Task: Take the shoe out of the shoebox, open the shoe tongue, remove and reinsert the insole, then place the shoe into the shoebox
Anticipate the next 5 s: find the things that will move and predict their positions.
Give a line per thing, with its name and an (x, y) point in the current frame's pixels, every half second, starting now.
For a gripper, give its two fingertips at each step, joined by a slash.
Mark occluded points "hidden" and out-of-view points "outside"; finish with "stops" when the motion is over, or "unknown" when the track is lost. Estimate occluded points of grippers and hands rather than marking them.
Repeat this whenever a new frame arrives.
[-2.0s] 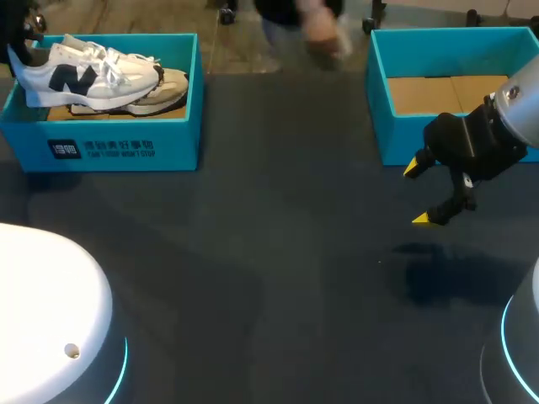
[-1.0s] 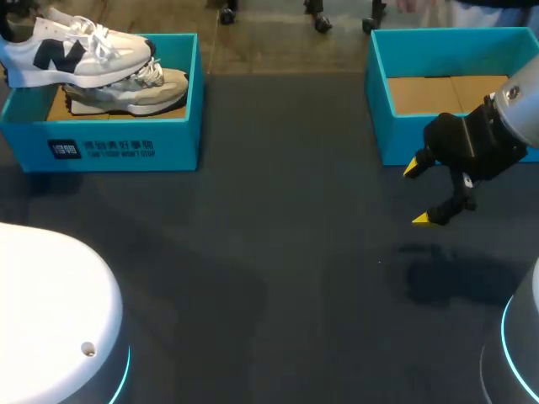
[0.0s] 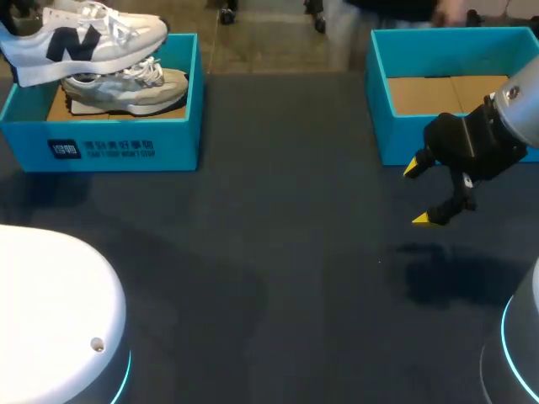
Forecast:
white sneaker with black N logo: (83, 42) (116, 70) (137, 84) (156, 107) (188, 135) (222, 159) (253, 178) (265, 182) (266, 182) (278, 184) (291, 216)
robot's left gripper: (6, 53)/outside (39, 77)/(32, 77) (58, 96)/(51, 96) (69, 115)/(62, 115) (100, 138)/(93, 137) (135, 166)/(128, 165) (166, 180)/(159, 180) (173, 182)/(167, 182) (174, 182)/(167, 181) (188, 188)/(181, 188) (202, 217)/(196, 217)

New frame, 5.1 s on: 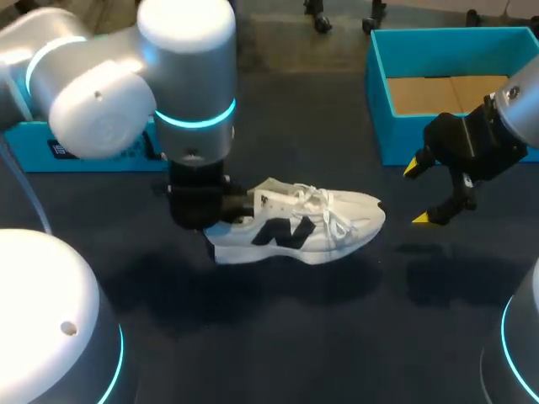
white sneaker with black N logo: (294, 224) (291, 248) (282, 250) (280, 256) stops
robot's left gripper: (205, 226)/(199, 226) (211, 250)/(205, 250) (202, 253)/(196, 253) (201, 256)/(195, 256) (224, 244)/(191, 245) (229, 218)/(182, 230) (206, 205)/(166, 232) (177, 207)/(148, 243) (146, 211)/(130, 251) (143, 211)/(133, 254) (150, 230)/(145, 271)

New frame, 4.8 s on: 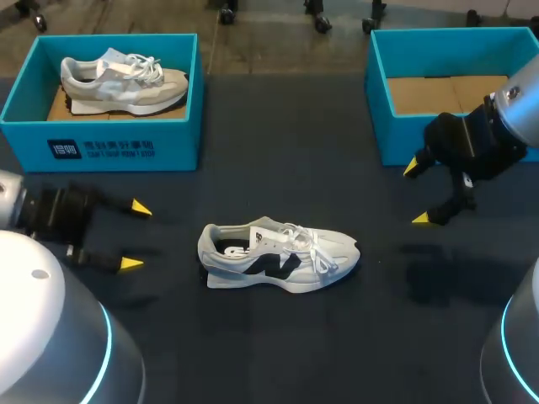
robot's left gripper: (149, 220)/(142, 262) (152, 239)/(146, 279) (153, 241)/(148, 280) (158, 239)/(152, 279) (185, 235)/(181, 274) (208, 237)/(205, 275) (224, 240)/(222, 279) (231, 244)/(232, 281) (236, 245)/(236, 279) stops
robot's right gripper: (418, 223)/(410, 180) (418, 223)/(410, 180) (418, 223)/(410, 180) (418, 223)/(410, 180) (418, 223)/(410, 180) (418, 223)/(410, 180) (418, 223)/(410, 180) (418, 223)/(410, 180) (418, 223)/(410, 180) (418, 223)/(410, 180) (389, 214)/(398, 175)

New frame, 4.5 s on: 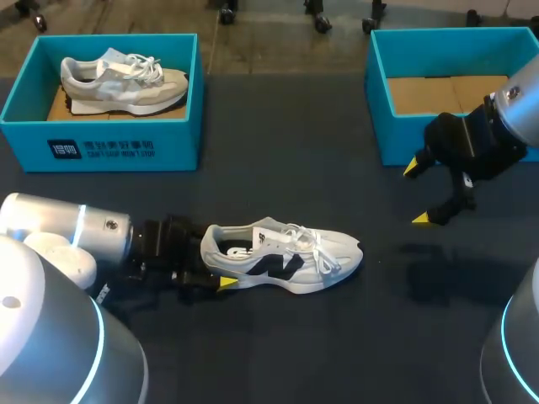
robot's right gripper: (418, 223)/(410, 180) (389, 214)/(398, 175) (339, 206)/(370, 178) (291, 218)/(332, 200) (264, 227)/(312, 215) (264, 226)/(312, 215) (250, 227)/(298, 219) (238, 241)/(285, 233) (241, 251)/(286, 241) (256, 249)/(295, 238) (281, 236)/(288, 234)

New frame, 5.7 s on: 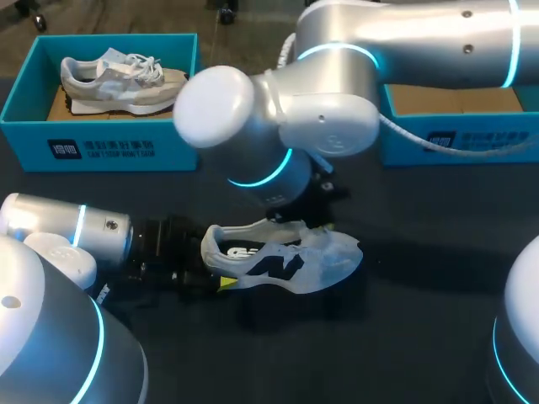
robot's right gripper: (327, 227)/(328, 227) (354, 238)/(356, 238) (355, 249)/(358, 249) (335, 238)/(371, 235) (299, 215)/(345, 205) (258, 198)/(298, 171) (243, 201)/(269, 159) (245, 204)/(265, 160) (247, 220)/(250, 188) (249, 207)/(249, 206) (247, 224)/(247, 224)

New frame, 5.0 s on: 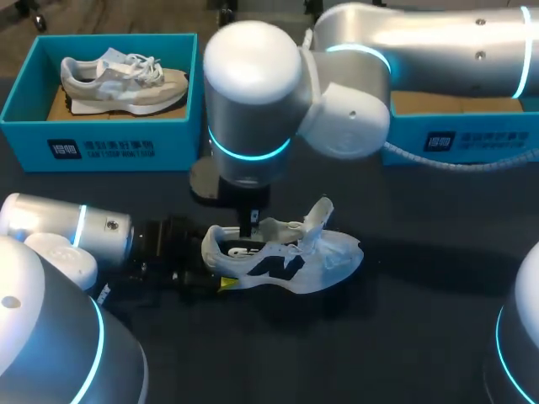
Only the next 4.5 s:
robot's right gripper: (247, 224)/(247, 224) (254, 236)/(254, 236) (263, 249)/(263, 249) (265, 249)/(265, 249) (265, 253)/(267, 245) (266, 252)/(268, 241) (264, 259)/(266, 245) (265, 258)/(265, 257) (273, 257)/(273, 257) (278, 239)/(278, 239)

